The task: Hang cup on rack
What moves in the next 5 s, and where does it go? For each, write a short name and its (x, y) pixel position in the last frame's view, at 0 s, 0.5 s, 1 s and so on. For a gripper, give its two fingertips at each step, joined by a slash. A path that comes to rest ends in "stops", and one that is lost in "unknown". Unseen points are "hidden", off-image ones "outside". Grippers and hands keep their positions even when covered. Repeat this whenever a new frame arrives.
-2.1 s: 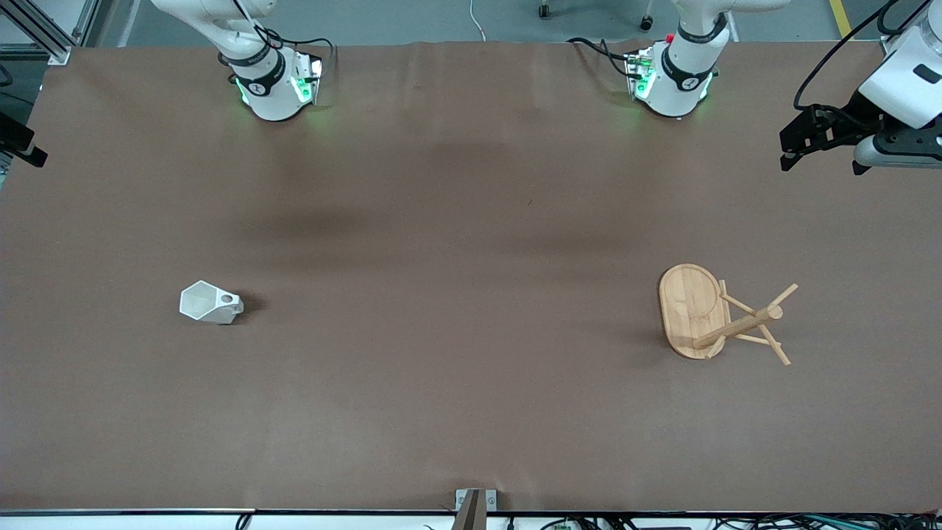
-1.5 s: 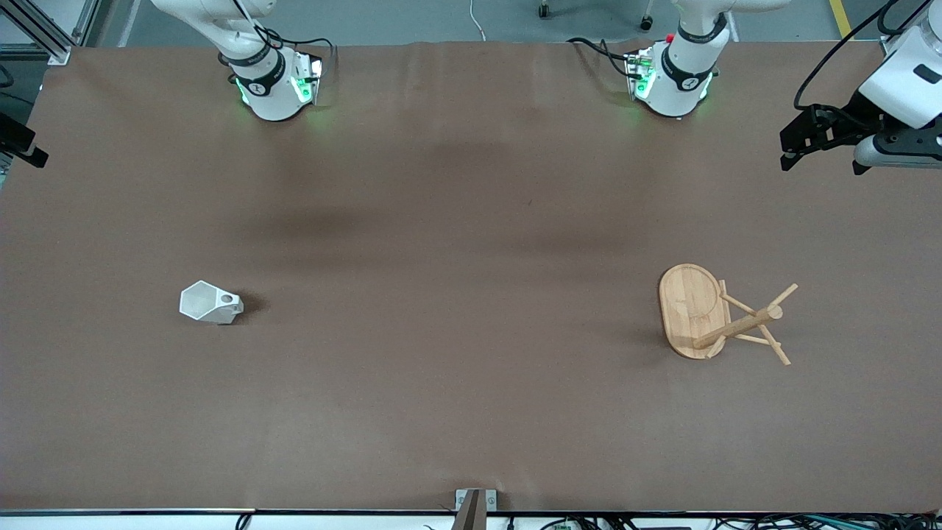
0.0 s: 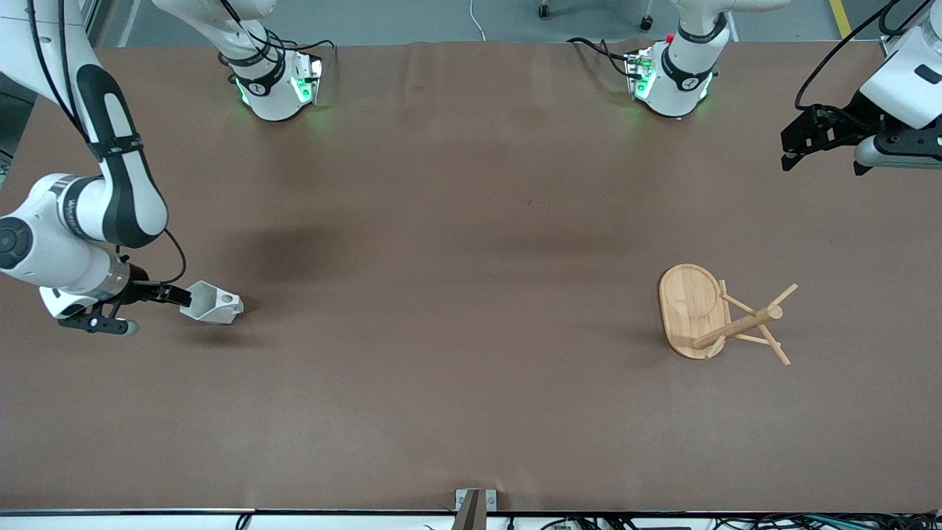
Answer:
white faceted cup: (210, 303) (210, 303) (208, 304) (206, 307) (259, 297) (354, 267) (389, 227) (406, 206) (408, 185) stops
robot's left gripper: (787, 166)/(853, 170) (786, 166)/(853, 170) (783, 174)/(850, 178) (741, 182)/(802, 192) (612, 159)/(666, 184) (467, 119)/(510, 158) (426, 151)/(452, 195) (426, 159)/(445, 203) (424, 160)/(439, 204) (413, 152)/(427, 197) (413, 155)/(427, 199)
robot's right gripper: (146, 297)/(186, 302) (170, 298)/(197, 301) (188, 304)/(195, 305) (179, 308)/(181, 308) (242, 307)/(243, 307) (346, 269)/(347, 269) (382, 231)/(382, 230) (400, 212)/(401, 211) (404, 191)/(404, 190) stops

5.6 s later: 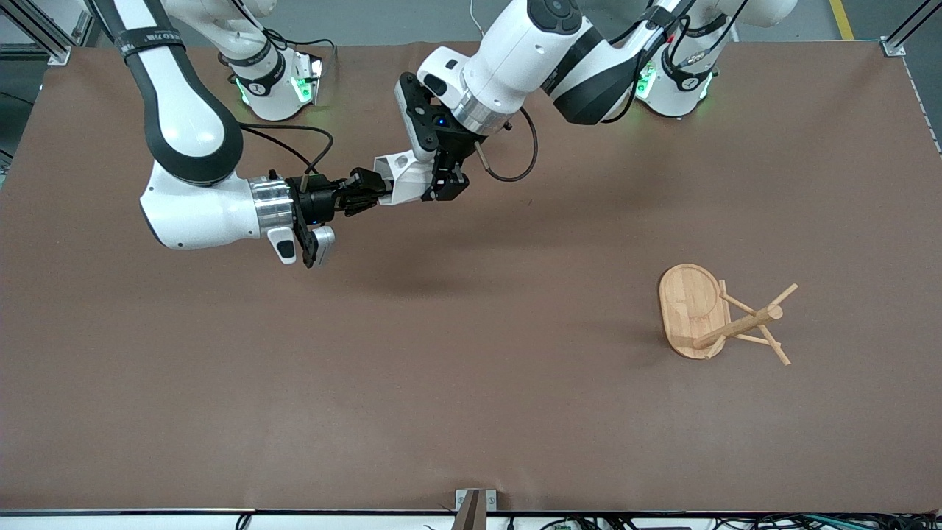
white faceted cup: (405, 178) (405, 180) (421, 198) (473, 245) (539, 274) (606, 273) (655, 272) (676, 284) (689, 297) (700, 304) (706, 309)
robot's left gripper: (414, 161)/(425, 197) (413, 162)/(424, 198) (419, 170)/(431, 206) (478, 225)/(504, 256) (523, 250)/(559, 271) (596, 249)/(632, 262) (646, 248)/(680, 265) (665, 263)/(698, 280) (677, 274)/(712, 291) (683, 283)/(718, 300) (692, 287)/(727, 303)
robot's right gripper: (405, 184)/(406, 183) (384, 197)/(394, 183) (261, 240)/(289, 222) (85, 240)/(139, 236) outside/(43, 185) outside/(49, 182) outside/(56, 182) stops

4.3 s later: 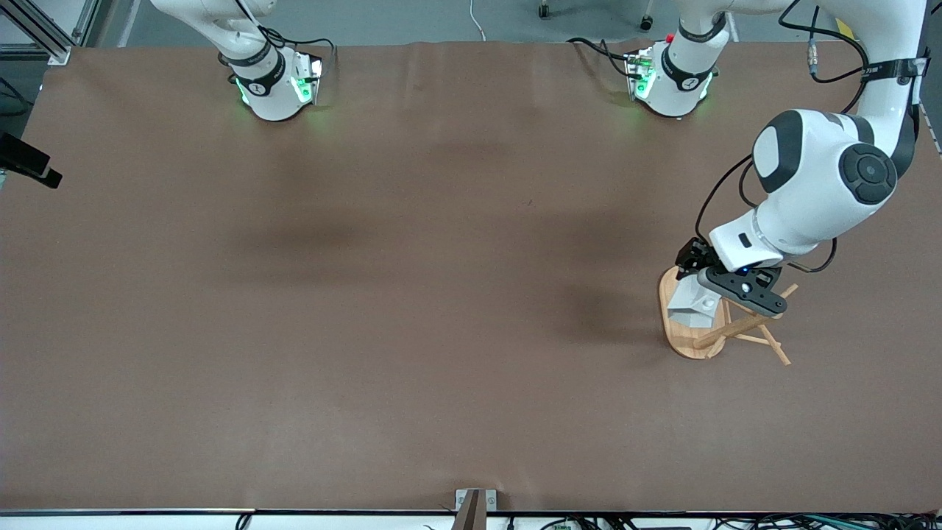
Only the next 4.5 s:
white faceted cup: (695, 300) (704, 308) (706, 309) (711, 314) (719, 319) stops
robot's left gripper: (681, 277)/(716, 294) (689, 286)/(724, 302) (691, 287)/(726, 303) (694, 289)/(733, 307) (693, 288)/(739, 308) (707, 276)/(756, 294) (744, 242)/(800, 255) (792, 191)/(852, 198) (787, 174)/(852, 178) (782, 176)/(847, 179)

